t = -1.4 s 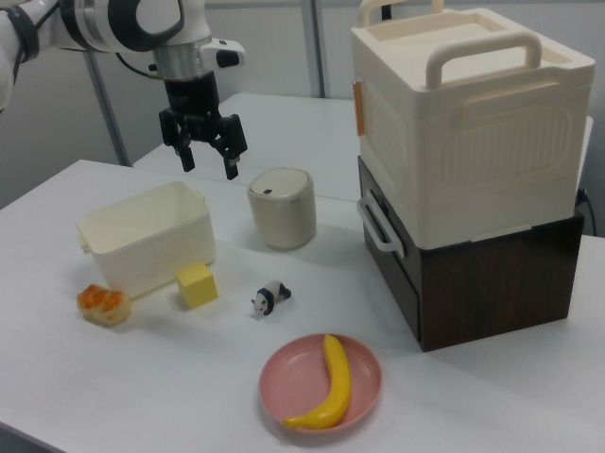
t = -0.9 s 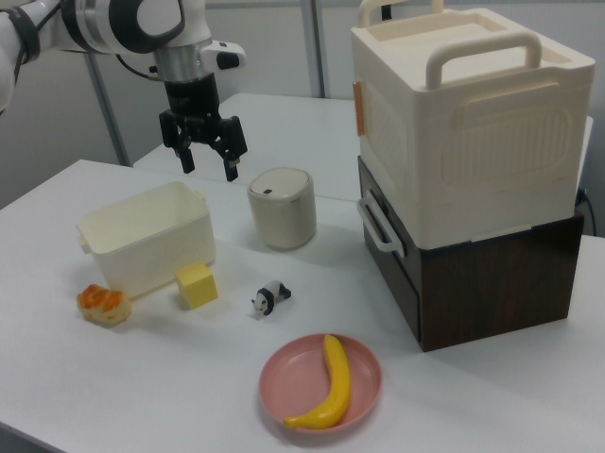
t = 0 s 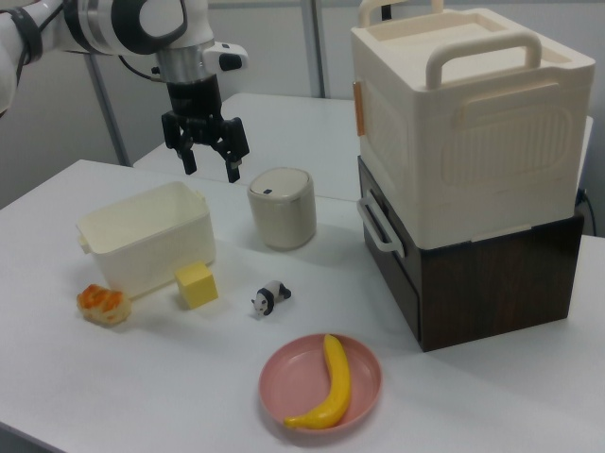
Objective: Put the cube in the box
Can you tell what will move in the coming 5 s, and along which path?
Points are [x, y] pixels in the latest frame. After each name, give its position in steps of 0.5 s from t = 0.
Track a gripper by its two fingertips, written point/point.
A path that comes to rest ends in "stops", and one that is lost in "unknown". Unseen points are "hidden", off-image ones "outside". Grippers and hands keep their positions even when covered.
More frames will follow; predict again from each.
yellow cube: [196, 285] [196, 285] [196, 285] [196, 285] [196, 285] [196, 285] [197, 275] [201, 250] [204, 225] [206, 211] hidden
gripper: [235, 180]/[195, 173] [229, 181]/[190, 172] [223, 186]/[184, 177] [223, 201]/[179, 195] [219, 218]/[171, 225] [220, 236]/[179, 250] [216, 267]/[177, 283] [213, 280]/[186, 291] [224, 251]/[200, 261] [209, 190]/[182, 200] [165, 196]/[136, 206]

